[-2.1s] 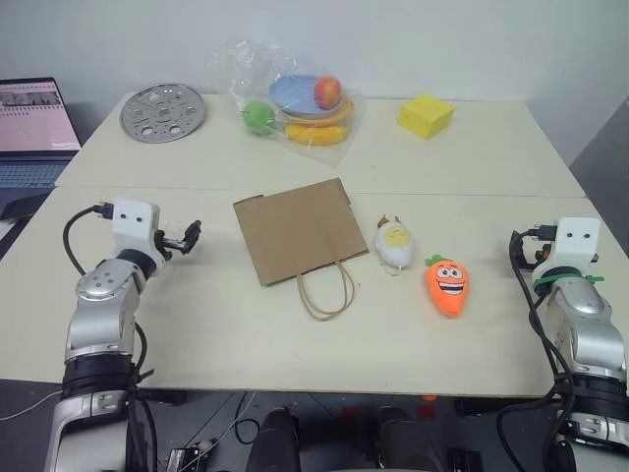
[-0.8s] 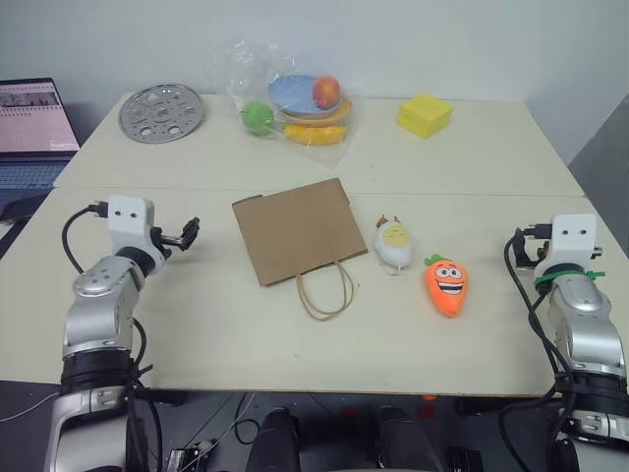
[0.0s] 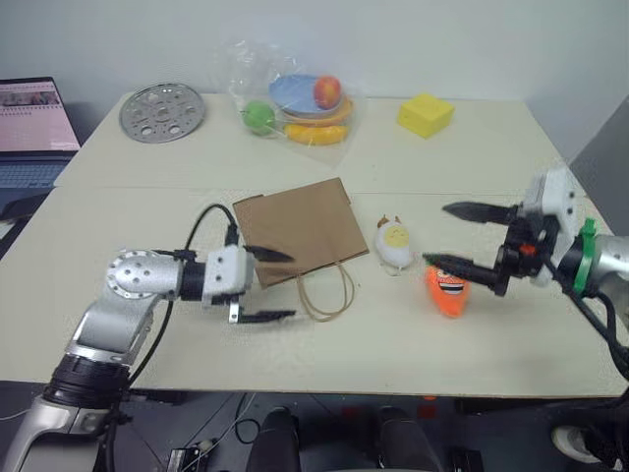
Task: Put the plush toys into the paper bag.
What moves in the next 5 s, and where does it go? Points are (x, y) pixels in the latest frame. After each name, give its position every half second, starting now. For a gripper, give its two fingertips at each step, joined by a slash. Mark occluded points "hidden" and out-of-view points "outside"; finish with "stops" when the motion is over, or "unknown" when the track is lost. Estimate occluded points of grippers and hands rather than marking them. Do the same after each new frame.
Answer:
brown paper bag: (301, 232) (301, 232) (301, 232) (303, 226) (309, 209) (309, 216) (309, 221) (302, 204) (299, 202) (295, 196) (292, 192)
left gripper: (296, 313)/(295, 260) (316, 323)/(319, 274) (325, 306)/(324, 266) (327, 259)/(325, 250) (324, 203)/(321, 199) (326, 195)/(323, 190) (324, 179)/(321, 174) (278, 92)/(275, 88) (270, 87)/(266, 83) (272, 108)/(268, 103) (269, 116)/(265, 111)
right gripper: (423, 256)/(442, 207) (412, 286)/(430, 235) (415, 268)/(437, 222) (412, 264)/(436, 221) (388, 262)/(413, 225) (351, 257)/(369, 236) (316, 252)/(328, 246) (316, 252)/(324, 248) (316, 248)/(325, 244) (330, 224)/(355, 202) (363, 238)/(396, 210)

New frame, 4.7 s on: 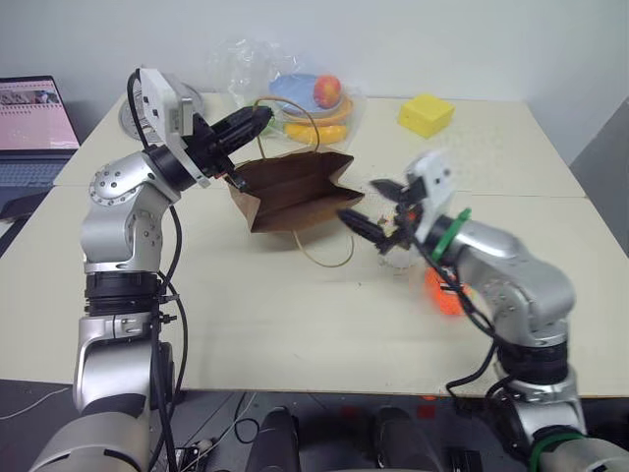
white and yellow egg plush toy: (394, 243) (394, 243) (400, 241) (375, 208) (318, 194) (282, 198) (285, 208) stops
orange carrot plush toy: (447, 285) (447, 285) (447, 285) (447, 285) (444, 285) hidden (441, 285) (443, 286) (444, 290) (440, 264) (379, 219)
left gripper: (272, 113)/(268, 108) (267, 117)/(263, 112) (266, 117)/(262, 112) (269, 117)/(265, 112) (279, 119)/(275, 114) (288, 123)/(284, 118) (287, 125)/(284, 120) (287, 128)/(284, 123) (286, 129)/(283, 124) (285, 129)/(282, 124) (290, 127)/(287, 122)
right gripper: (337, 212)/(370, 182) (375, 251)/(409, 224) (390, 249)/(412, 231) (367, 215)/(385, 203) (309, 199)/(326, 189) (274, 195)/(292, 184) (278, 187)/(298, 175) (367, 235)/(397, 219) (425, 288)/(455, 272) (430, 276)/(452, 264) (376, 233)/(394, 222)

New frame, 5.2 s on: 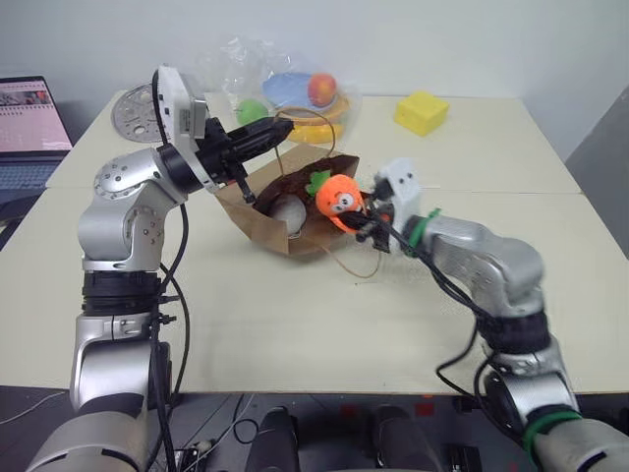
brown paper bag: (292, 201) (293, 197) (293, 197) (294, 198) (292, 200) (292, 199) (293, 202) (297, 213) (291, 210) stops
orange carrot plush toy: (339, 201) (313, 191) (316, 193) (318, 194) (316, 195) (316, 193) (316, 194) (318, 199) hidden hidden hidden
left gripper: (294, 125)/(291, 120) (294, 126)/(291, 121) (293, 129)/(290, 124) (293, 131)/(290, 126) (293, 132)/(290, 127) (292, 131)/(289, 126) (289, 138)/(286, 133) (288, 146)/(285, 141) (275, 162)/(265, 148) (225, 211)/(188, 177) (235, 211)/(195, 181)
right gripper: (337, 215)/(354, 204) (313, 204)/(328, 191) (339, 217)/(361, 202) (364, 231)/(394, 214) (357, 260)/(387, 244) (367, 251)/(377, 245) (355, 208)/(360, 205) (333, 164)/(338, 160) (331, 162)/(341, 157) (357, 135)/(385, 107) (349, 149)/(373, 112)

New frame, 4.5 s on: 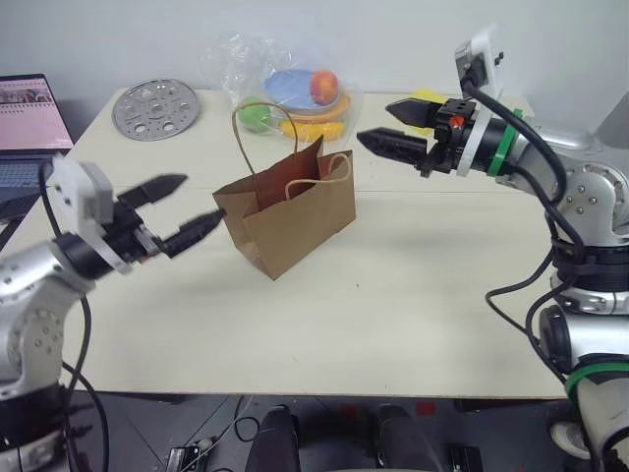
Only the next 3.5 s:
brown paper bag: (290, 211) (290, 210) (289, 208) (290, 206) (292, 206) (312, 216) (344, 235) (341, 245)
left gripper: (225, 211)/(188, 177) (235, 211)/(195, 181) (245, 211)/(202, 185) (256, 213)/(216, 191) (256, 213)/(231, 197) (265, 213)/(255, 205) (288, 218)/(284, 213) (284, 235)/(279, 227)
right gripper: (357, 135)/(385, 107) (349, 149)/(373, 112) (342, 163)/(360, 118) (339, 176)/(353, 123) (346, 200)/(350, 132) (371, 186)/(378, 118) (410, 155)/(424, 91) (415, 194)/(420, 130)

